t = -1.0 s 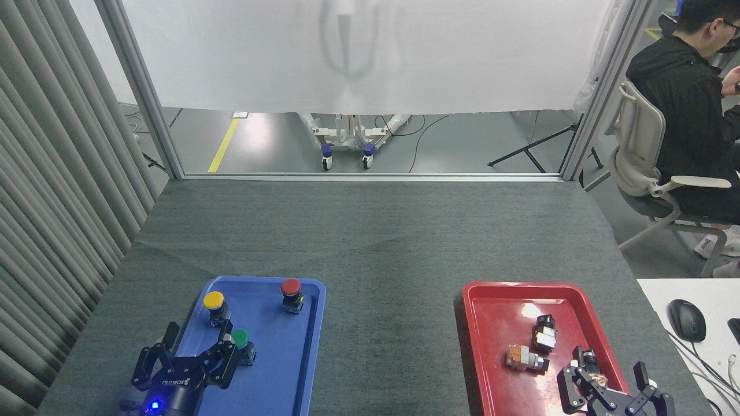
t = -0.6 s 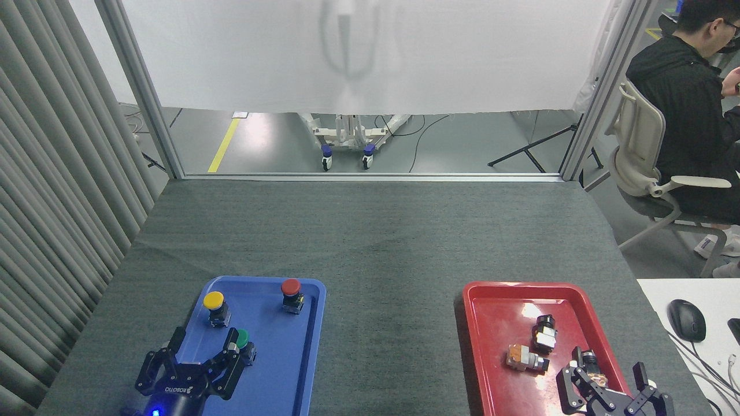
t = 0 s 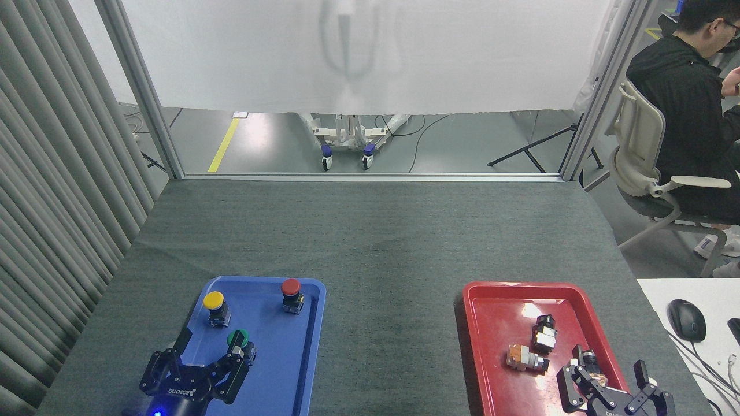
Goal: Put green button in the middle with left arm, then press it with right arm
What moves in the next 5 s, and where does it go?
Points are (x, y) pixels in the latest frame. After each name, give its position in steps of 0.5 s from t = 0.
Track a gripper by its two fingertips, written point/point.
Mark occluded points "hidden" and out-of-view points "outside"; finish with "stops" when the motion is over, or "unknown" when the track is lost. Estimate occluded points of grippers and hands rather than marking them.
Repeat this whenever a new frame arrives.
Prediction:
green push button: (242, 348) (242, 348) (242, 348) (242, 348) (242, 348) (242, 348) (266, 336) (349, 337) (399, 350) stops
robot's left gripper: (189, 325)/(236, 328) (189, 327)/(236, 329) (189, 326)/(236, 328) (189, 328)/(237, 331) (221, 355)/(265, 361) (221, 340)/(259, 343) (250, 337)/(250, 337) (383, 311)/(383, 311) (391, 331)/(413, 346) (366, 312)/(408, 335) (173, 339)/(222, 340)
robot's right gripper: (637, 360)/(579, 347) (632, 358)/(575, 347) (622, 355)/(565, 345) (610, 353)/(554, 344) (608, 352)/(552, 344) (608, 352)/(552, 344) (607, 352)/(551, 344) (603, 352)/(547, 344) (594, 354)/(539, 347) (573, 347)/(521, 342) (506, 319)/(487, 320)

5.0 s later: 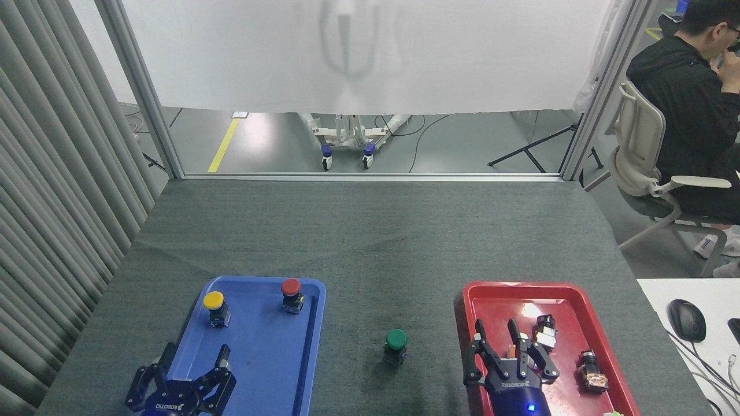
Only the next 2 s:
robot's left gripper: (172, 339)/(221, 341) (165, 344)/(214, 344) (165, 327)/(215, 328) (156, 306)/(206, 310) (156, 309)/(206, 315)
robot's right gripper: (501, 318)/(484, 319) (429, 310)/(429, 310) (406, 326)/(406, 326) (398, 337)/(398, 337) (453, 312)/(409, 319)

